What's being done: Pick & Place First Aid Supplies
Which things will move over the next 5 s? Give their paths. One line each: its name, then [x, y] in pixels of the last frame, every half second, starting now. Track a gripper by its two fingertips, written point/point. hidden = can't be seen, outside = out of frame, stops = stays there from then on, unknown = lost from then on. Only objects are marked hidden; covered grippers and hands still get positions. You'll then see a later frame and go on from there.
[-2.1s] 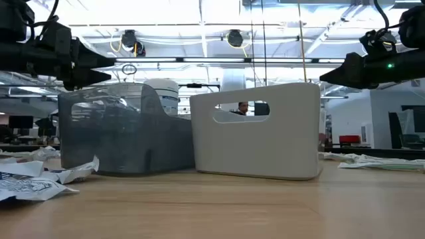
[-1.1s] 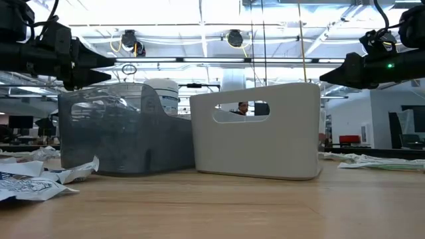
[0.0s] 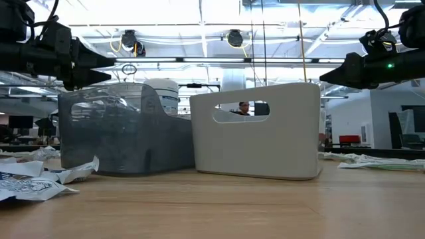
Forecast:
robot's left gripper: [111, 75]/[114, 62] [111, 75]/[114, 62] [112, 75]/[114, 60] [112, 77]/[114, 60] [105, 89]/[116, 76] [110, 88]/[124, 77] [77, 72]/[92, 61] [34, 57]/[53, 42] outside outside outside

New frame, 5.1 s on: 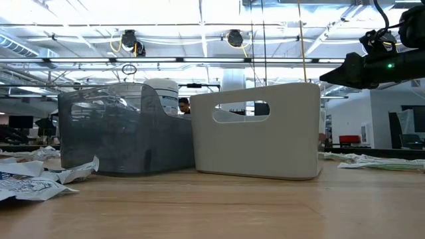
small white packet: hidden hidden hidden hidden hidden hidden hidden hidden [56, 52] [69, 58] [97, 68]
robot's left gripper: outside outside outside outside outside outside outside outside [38, 41]/[38, 41] [88, 63]/[88, 63] [93, 83]/[93, 83]

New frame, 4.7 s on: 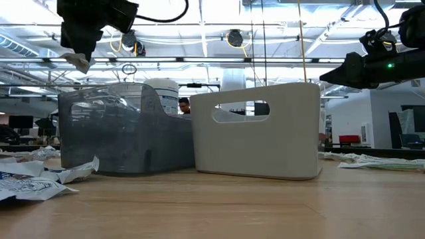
small white packet: [77, 62] [110, 72] [158, 88] [167, 111] [165, 136] [163, 160] stops
robot's left gripper: [88, 65]/[88, 65] [121, 74]/[121, 74] [167, 85]/[167, 85] [169, 131]/[169, 131] [168, 129]/[171, 131] [157, 114]/[164, 110] [145, 59]/[149, 40] [59, 31]/outside outside outside outside

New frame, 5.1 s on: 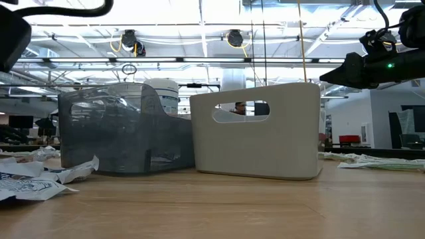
small white packet: hidden hidden hidden hidden [98, 66] [120, 100] [131, 130] [138, 158] stops
robot's left gripper: outside outside outside outside [86, 73]/[86, 73] [121, 104]/[121, 103] [137, 137]/[138, 137] [132, 131]/[139, 124] [97, 88]/[100, 76] [57, 75]/[52, 58] outside

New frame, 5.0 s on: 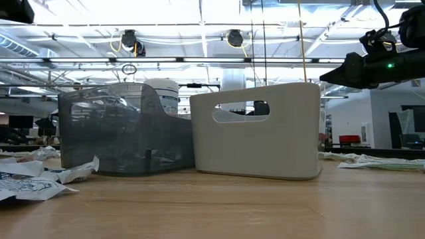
small white packet: hidden hidden hidden hidden hidden hidden hidden [122, 94] [136, 123] [147, 144] [148, 146]
robot's left gripper: outside outside outside outside outside outside [22, 65]/[22, 65] [116, 90]/[116, 90] [144, 125]/[144, 125] [146, 147]/[148, 147] [147, 122]/[154, 116]

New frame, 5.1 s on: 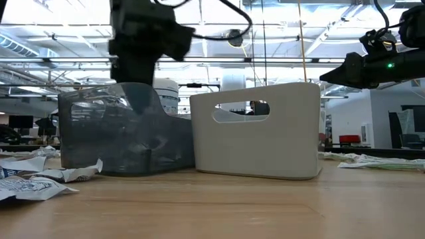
blue and white packet: [15, 169] [15, 169] [15, 169] [15, 169] [15, 169] [15, 169] [15, 169] [16, 170] [11, 140] [10, 87] [16, 46]
wrapped gauze roll: [70, 174] [70, 174] [70, 174] [70, 174] [70, 174] [70, 174] [70, 174] [81, 175] [105, 176] stops
flat white printed packet: [30, 189] [30, 189] [30, 189] [30, 189] [30, 189] [30, 189] [30, 189] [23, 194] [11, 205] stops
robot's left gripper: [140, 113]/[146, 106] [116, 96]/[118, 88] [22, 67]/[0, 46] outside outside [0, 150]/outside outside outside outside outside [21, 50]/[21, 50]

